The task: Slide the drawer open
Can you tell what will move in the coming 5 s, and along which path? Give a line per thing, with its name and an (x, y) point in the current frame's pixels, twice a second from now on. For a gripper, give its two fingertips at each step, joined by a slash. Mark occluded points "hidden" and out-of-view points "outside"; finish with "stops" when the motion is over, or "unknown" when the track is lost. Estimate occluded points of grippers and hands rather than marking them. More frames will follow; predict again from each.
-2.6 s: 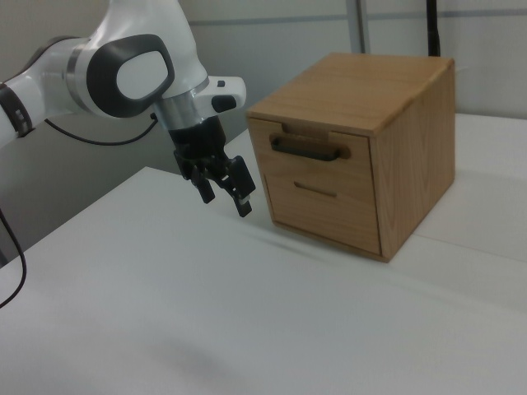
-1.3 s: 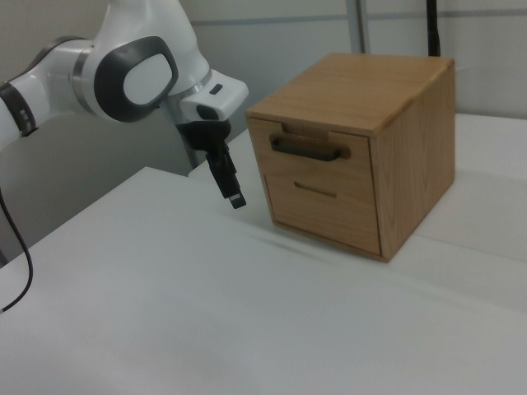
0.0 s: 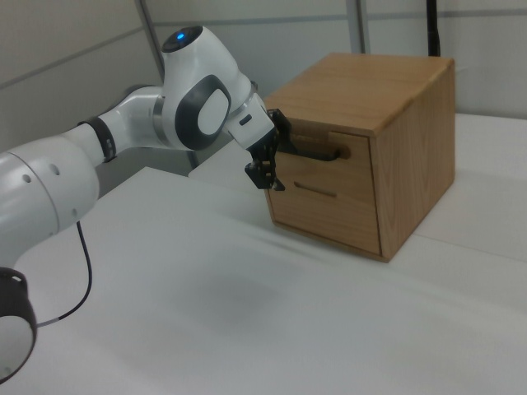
wooden drawer with black handle: (337, 135) (337, 135) (337, 135) (333, 139) (329, 143) (324, 148) (307, 167) (294, 181) (286, 188) (279, 196) (277, 198)
gripper: (282, 189)/(293, 154) (294, 178)/(303, 144) (303, 188)/(311, 157) (307, 176)/(310, 161) (301, 169)/(302, 162) (289, 183)/(290, 179) (267, 200)/(268, 196) (245, 218)/(247, 214) (234, 228)/(236, 224) (228, 232)/(230, 228) (210, 237)/(219, 213)

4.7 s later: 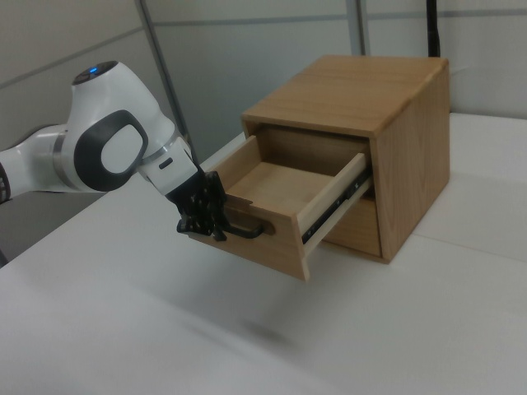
gripper: (224, 238)/(227, 230) (207, 234)/(218, 202) (204, 229)/(201, 198) (195, 237)/(160, 228) (197, 231)/(158, 225) (208, 237)/(170, 231) (211, 226)/(173, 220) (213, 226)/(174, 220) (212, 221)/(173, 216) stops

